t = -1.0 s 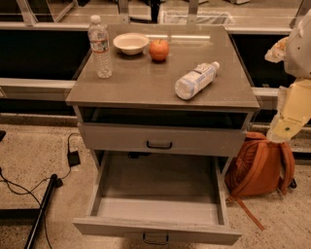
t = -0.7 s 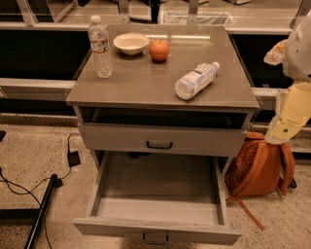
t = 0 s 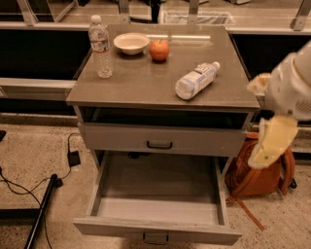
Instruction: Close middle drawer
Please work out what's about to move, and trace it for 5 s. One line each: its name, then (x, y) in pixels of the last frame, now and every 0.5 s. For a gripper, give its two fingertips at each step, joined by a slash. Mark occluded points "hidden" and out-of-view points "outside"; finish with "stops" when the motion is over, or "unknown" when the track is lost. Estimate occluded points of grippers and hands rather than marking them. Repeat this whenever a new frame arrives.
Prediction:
robot gripper: (248, 88)/(253, 165) (234, 124)/(241, 197) (226, 135)/(240, 207) (211, 156)/(228, 223) (202, 167)/(221, 233) (197, 174)/(218, 240) (192, 190)/(211, 246) (190, 216)/(195, 238) (187, 229)/(188, 236) (191, 232)/(191, 240) (190, 235)/(190, 242)

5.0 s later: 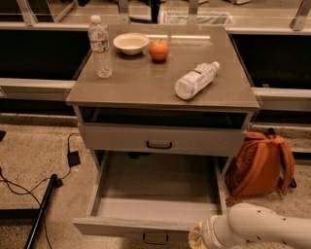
gray drawer with black handle: (158, 199) (158, 197) (158, 196) (159, 189) (159, 179) (159, 179) (159, 177) (159, 170) (160, 164) (160, 159) (160, 158)
robot gripper: (190, 235)/(190, 242) (185, 235)/(186, 243) (185, 235)/(186, 243) (182, 229)/(183, 236) (182, 223)/(183, 230) (182, 219)/(183, 226) (183, 207)/(184, 213) (181, 196)/(182, 202) (180, 187)/(181, 193) (179, 180)/(180, 185) (178, 176)/(179, 181)

